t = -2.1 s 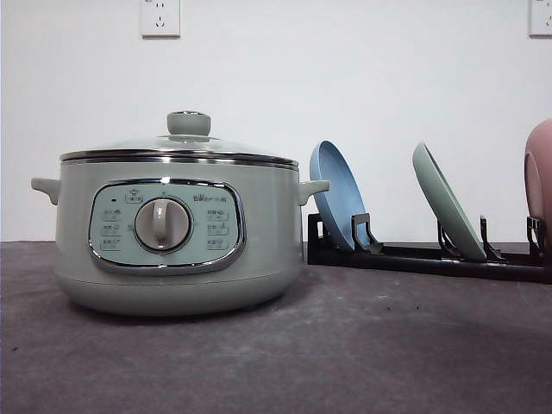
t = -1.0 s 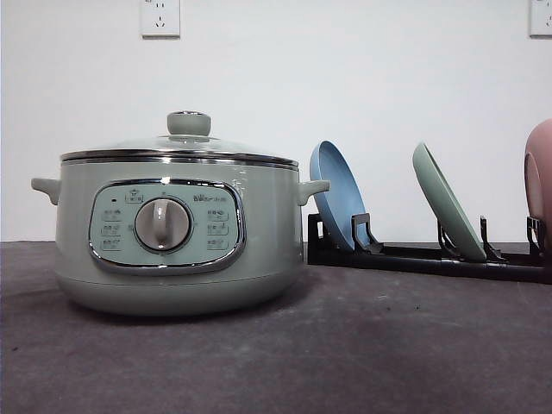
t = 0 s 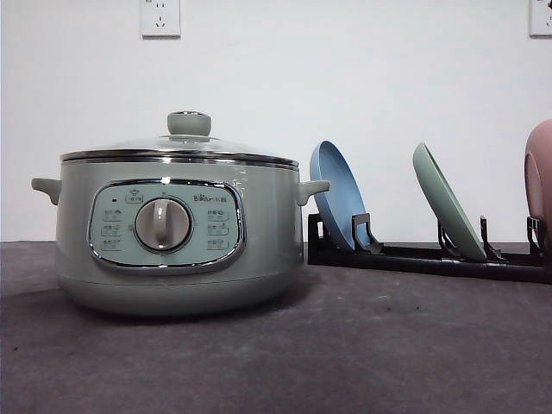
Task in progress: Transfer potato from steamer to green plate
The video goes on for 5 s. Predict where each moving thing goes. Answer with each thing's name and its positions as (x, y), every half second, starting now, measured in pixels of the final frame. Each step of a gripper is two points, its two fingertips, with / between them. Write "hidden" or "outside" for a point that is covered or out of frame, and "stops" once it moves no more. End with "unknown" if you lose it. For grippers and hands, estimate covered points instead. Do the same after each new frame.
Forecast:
green plate: (448, 203) (448, 203) (448, 203) (448, 203) (448, 203) (448, 203) (447, 176) (445, 132) (444, 71) (474, 102) (462, 231)
robot's right gripper: outside outside outside (410, 73)/(440, 87) (398, 142)/(428, 152) (404, 160)/(416, 165) (408, 163)/(409, 164) (405, 105)/(405, 105) (398, 8)/(398, 8) (417, 75)/(417, 75) (413, 222)/(413, 222)

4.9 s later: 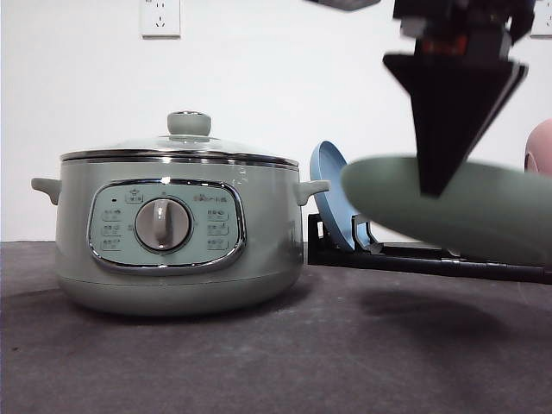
green plate: (466, 211) (448, 312) (452, 329) stops
robot's left gripper: outside outside outside outside outside outside/(34, 4) (20, 30)/outside (145, 13)/outside (196, 108)/(232, 94) (211, 145)/(247, 134) (211, 159)/(243, 151)
robot's right gripper: (418, 195)/(418, 195) (403, 338)/(404, 338) (386, 398)/(409, 363) (345, 293)/(383, 275) (322, 87)/(364, 102) outside/(404, 31) outside/(405, 30) outside/(407, 32) outside/(407, 32) outside/(407, 32) outside/(412, 36)

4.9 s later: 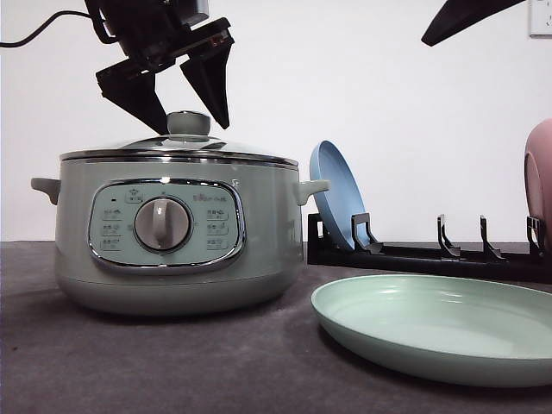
glass lid with knob: (180, 147) (180, 147) (180, 147) (180, 147) (180, 147) (148, 88) (48, 47) (7, 27) stops
robot's left gripper: (212, 157)/(248, 148) (209, 160)/(234, 155) (210, 159)/(234, 153) (217, 156)/(224, 154) (220, 152)/(220, 152) (186, 84)/(186, 84) (69, 33)/(69, 33) (25, 15)/(25, 15) stops
robot's right gripper: outside/(409, 33) (378, 1)/(414, 37) (378, 1)/(414, 37) (378, 1)/(414, 37) (378, 0)/(414, 36) outside/(412, 35) outside/(393, 27) (268, 6)/(304, 37) (173, 105)/(209, 123) (154, 185)/(197, 194) (149, 216)/(193, 222)

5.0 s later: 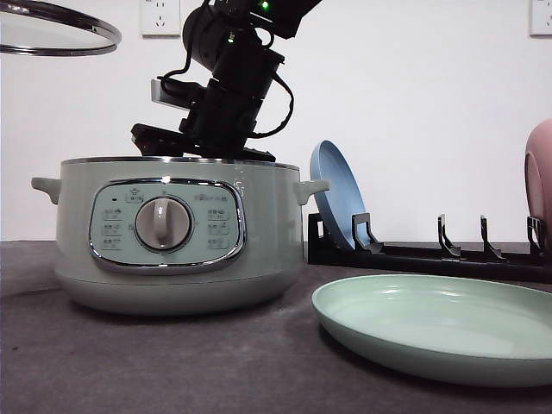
glass lid with knob: (5, 25) (5, 25) (5, 26) (6, 26) (7, 25) (11, 24) (25, 19) (48, 22) (92, 48) (136, 74) (158, 100)
brown potato: hidden hidden hidden hidden (307, 1) (381, 40) (452, 180) (454, 285) (454, 293) (454, 301) (454, 303)
robot's left gripper: (24, 12)/(24, 12) (24, 12)/(24, 12) (24, 12)/(24, 12) (24, 12)/(24, 12) (27, 12)/(27, 12) (30, 12)/(30, 12) (53, 9)/(53, 9) (77, 5)/(77, 5) (112, 0)/(112, 0) (174, 59)/(174, 59) (208, 110)/(208, 110)
robot's right gripper: (149, 216)/(193, 222) (152, 218)/(195, 223) (166, 233)/(188, 235) (170, 162)/(190, 166) (247, 4)/(267, 14) (362, 16)/(385, 27) (409, 193)/(437, 201) (420, 307)/(452, 311) (400, 293)/(476, 301) (410, 166)/(482, 186) (436, 107)/(509, 133)

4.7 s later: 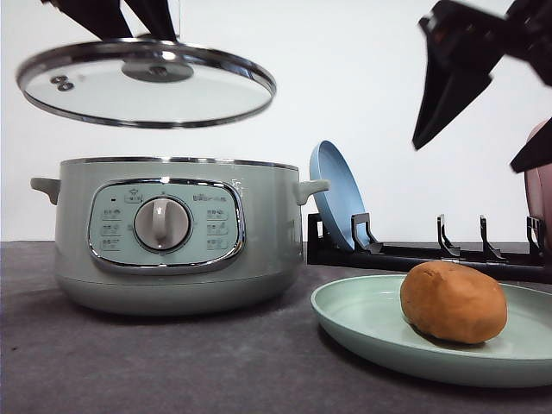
glass lid with knob: (147, 81) (163, 110) (177, 137) (182, 142) (182, 144) stops
robot's left gripper: (195, 83)/(195, 83) (212, 126)/(212, 126) (219, 138)/(219, 138) (222, 146)/(222, 146) (219, 151)/(219, 151) (220, 152)/(220, 152) (208, 157)/(235, 153) (196, 122)/(233, 114) (188, 28)/(200, 18) (183, 21)/(183, 21) (183, 21)/(183, 21)
robot's right gripper: (424, 133)/(496, 157) (438, 108)/(511, 134) (438, 108)/(511, 134) (438, 108)/(511, 134) (438, 108)/(511, 134) (438, 108)/(511, 134) (438, 108)/(510, 134) (430, 106)/(501, 136) (421, 116)/(461, 144) (431, 125)/(431, 125) (424, 115)/(424, 115)

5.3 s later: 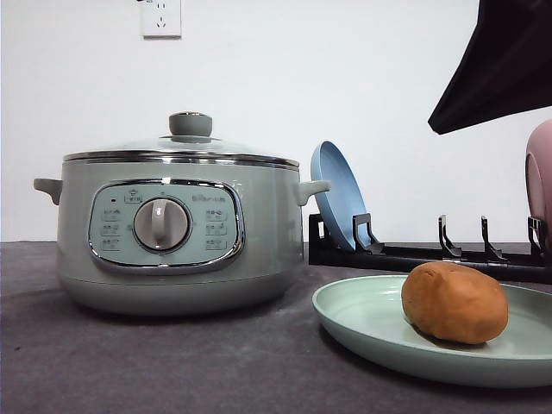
robot's left gripper: (179, 17)/(179, 17) outside outside outside outside stops
robot's right gripper: (424, 115)/(424, 115) (424, 115)/(424, 115) (424, 115)/(424, 115) (424, 115)/(424, 115) (424, 115)/(424, 115) (424, 115)/(424, 115) (424, 115)/(424, 115) (540, 34)/(540, 34) outside outside outside

